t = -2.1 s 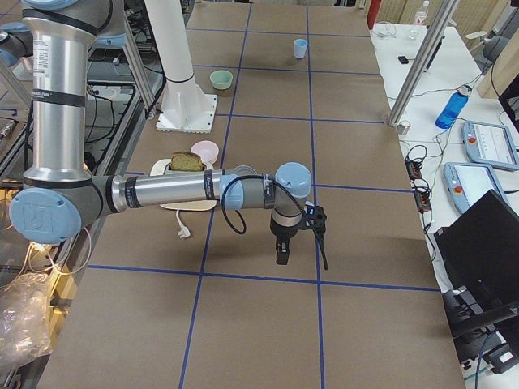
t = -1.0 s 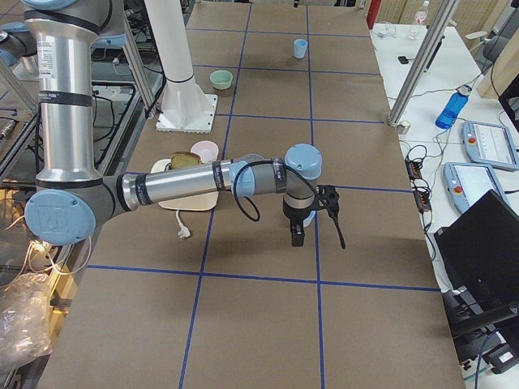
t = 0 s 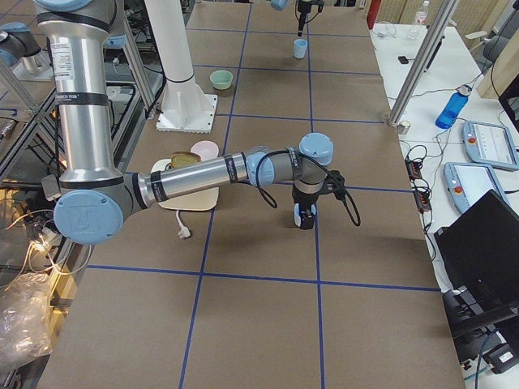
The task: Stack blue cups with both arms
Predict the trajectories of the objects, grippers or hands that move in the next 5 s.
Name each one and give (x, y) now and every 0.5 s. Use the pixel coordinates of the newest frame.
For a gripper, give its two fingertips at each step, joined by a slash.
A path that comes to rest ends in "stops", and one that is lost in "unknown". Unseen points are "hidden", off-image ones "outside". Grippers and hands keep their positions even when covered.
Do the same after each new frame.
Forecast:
light blue cup: (300, 49) (300, 49) (300, 49) (300, 49) (301, 58) (302, 67) (298, 80) (293, 94) (290, 101) (287, 104) (286, 107)
robot's left gripper: (300, 30)/(299, 36) (300, 37)/(299, 42) (300, 41)/(299, 45) (300, 44)/(300, 44) (306, 44)/(306, 44) (301, 60)/(301, 60) (292, 79)/(292, 79) (290, 90)/(290, 90) (287, 97)/(287, 97) (286, 99)/(286, 99) (284, 101)/(284, 101)
robot's right gripper: (297, 204)/(303, 227) (297, 204)/(303, 228) (297, 205)/(303, 228) (297, 204)/(303, 228) (296, 205)/(302, 228) (292, 205)/(299, 228) (298, 204)/(305, 226) (304, 201)/(312, 222) (309, 205)/(316, 226) (308, 208)/(315, 228) (306, 209)/(313, 228)

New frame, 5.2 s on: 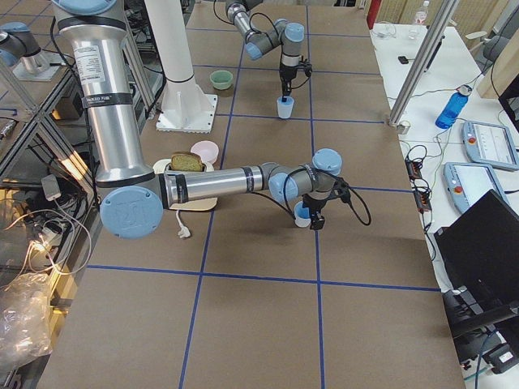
light blue cup: (303, 214) (303, 214) (303, 214) (303, 214) (303, 214) (304, 212) (306, 203) (312, 183) (307, 157) (295, 126) (284, 98)
robot's left gripper: (283, 101)/(283, 102) (283, 102)/(283, 103) (284, 97)/(285, 104) (290, 86)/(292, 94) (293, 76)/(294, 83) (297, 67)/(298, 73) (305, 54)/(305, 59) (313, 40)/(311, 45) (314, 29)/(310, 35) (314, 24)/(309, 29) (313, 23)/(307, 28)
robot's right gripper: (305, 208)/(312, 228) (303, 209)/(310, 227) (303, 209)/(309, 226) (302, 213)/(307, 226) (304, 216)/(307, 223) (305, 218)/(306, 219) (313, 205)/(313, 206) (316, 179)/(317, 179) (309, 144)/(309, 145) (297, 118)/(297, 119) (284, 104)/(284, 104)

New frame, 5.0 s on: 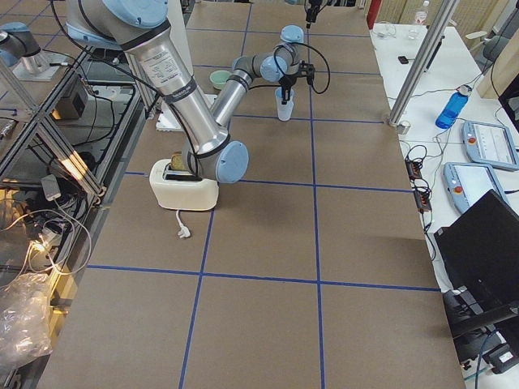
robot's right gripper: (284, 104)/(284, 104) (279, 101)/(279, 101) (281, 99)/(281, 100) (284, 100)/(284, 100) (288, 99)/(288, 100) (289, 98)/(290, 98) (289, 100)/(289, 100) (289, 99)/(289, 100) (288, 99)/(289, 101) (288, 92)/(290, 104) (297, 94)/(299, 110)

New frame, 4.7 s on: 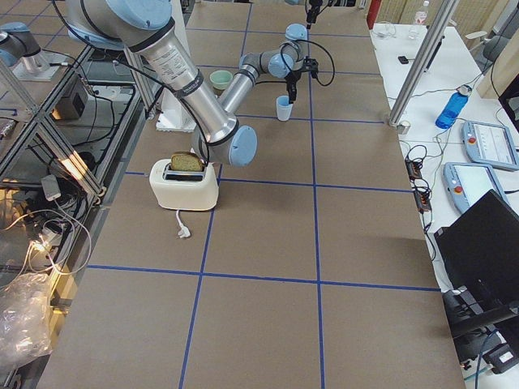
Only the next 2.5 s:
robot's left gripper: (313, 23)/(308, 29) (316, 19)/(311, 24) (315, 13)/(311, 18) (310, 0)/(306, 6) outside/(300, 1) outside/(296, 1)
robot's right gripper: (289, 91)/(291, 104) (305, 101)/(307, 116) (328, 126)/(330, 143) (326, 179)/(327, 200) (303, 226)/(301, 251) (291, 255)/(285, 284)

